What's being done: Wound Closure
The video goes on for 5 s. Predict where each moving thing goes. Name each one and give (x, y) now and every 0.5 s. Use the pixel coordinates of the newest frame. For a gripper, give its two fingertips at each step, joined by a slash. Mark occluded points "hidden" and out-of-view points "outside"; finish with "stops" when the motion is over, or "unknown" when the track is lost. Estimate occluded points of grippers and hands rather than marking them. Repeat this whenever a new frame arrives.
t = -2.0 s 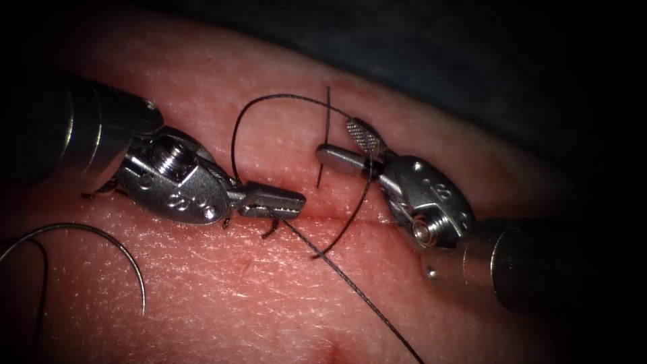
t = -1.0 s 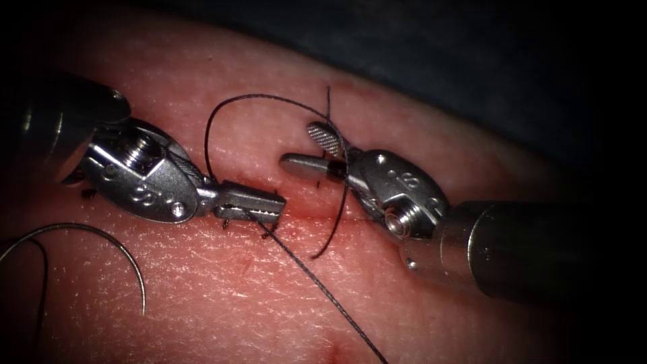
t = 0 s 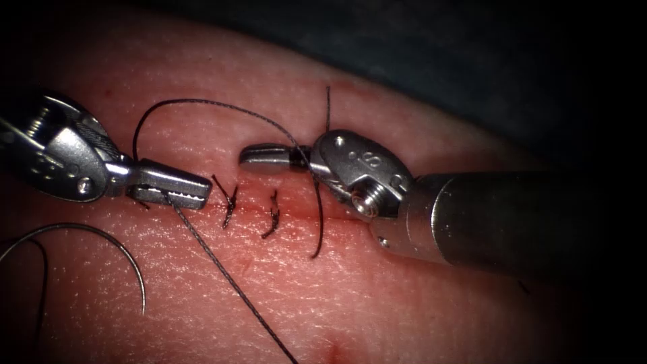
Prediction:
black suture thread: (239, 194) (243, 194) (265, 197) (285, 203) (292, 206) (289, 209) (283, 214) (292, 215) (297, 218) (297, 217) (302, 215)
left gripper: (210, 186)/(202, 205) (211, 194)/(201, 211) (243, 214)/(234, 230) (287, 235)/(277, 249) (308, 253)/(298, 268) (300, 244)/(289, 258) (277, 215)/(266, 231) (274, 179)/(261, 191) (263, 169)/(254, 182) (269, 190)/(260, 203) (288, 211)/(279, 224)
right gripper: (242, 152)/(240, 162) (231, 167)/(229, 177) (220, 149)/(219, 160) (209, 149)/(208, 161) (213, 95)/(198, 141) (216, 98)/(207, 159) (216, 146)/(226, 206) (222, 201)/(235, 260) (239, 229)/(268, 287) (252, 204)/(279, 262) (254, 176)/(275, 233)

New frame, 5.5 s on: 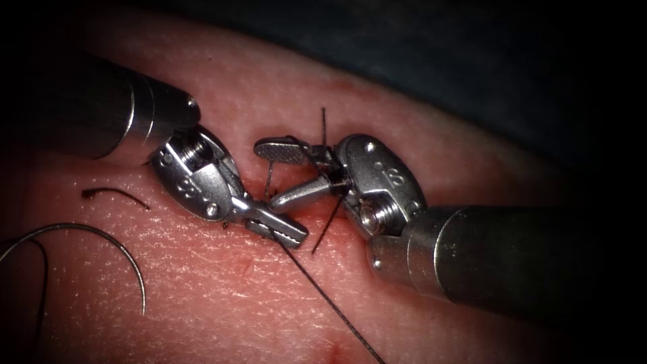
black suture thread: (307, 212) (320, 221) (332, 229) (343, 232) (353, 227) (361, 220) (363, 210) (361, 206) (359, 207) (357, 213) (350, 215)
left gripper: (306, 233)/(298, 245) (323, 246)/(316, 261) (332, 250)/(327, 265) (342, 243)/(338, 258) (352, 227)/(348, 242) (357, 203)/(354, 216) (358, 185)/(355, 198) (355, 182)/(352, 194) (351, 185)/(348, 198) (346, 190)/(343, 203) (339, 179)/(336, 191)
right gripper: (256, 148)/(272, 204) (277, 152)/(271, 206) (302, 155)/(282, 198) (332, 157)/(300, 193) (350, 152)/(310, 186) (348, 135)/(309, 167) (339, 123)/(299, 150) (330, 120)/(291, 145) (324, 123)/(292, 143) (316, 131)/(312, 136) (310, 146)/(306, 152)

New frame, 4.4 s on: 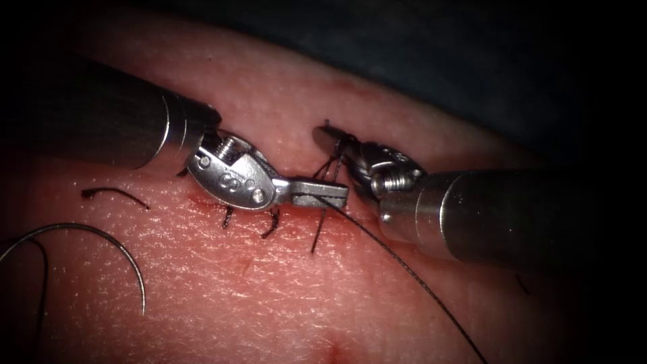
black suture thread: (358, 212) (352, 216) (345, 212) (338, 207) (335, 203) (338, 189) (342, 178) (343, 177) (342, 177) (341, 177) (335, 178)
curved suture needle: (77, 253) (77, 253) (78, 255) (79, 257) (80, 260) (81, 272) (80, 285) (79, 286) (80, 280) (81, 275) (80, 274)
left gripper: (348, 191)/(345, 204) (340, 188)/(337, 200) (336, 144)/(334, 155) (333, 99)/(330, 111) (330, 66)/(328, 77) outside outside outside outside outside outside
right gripper: (317, 128)/(313, 133) (308, 141)/(304, 147) (316, 168)/(312, 174) (324, 196)/(319, 202) (334, 213)/(329, 219) (326, 247)/(321, 254) (309, 274)/(303, 283) (299, 282)/(294, 290) (291, 289)/(287, 297) (283, 296)/(281, 303) (278, 303)/(276, 309)

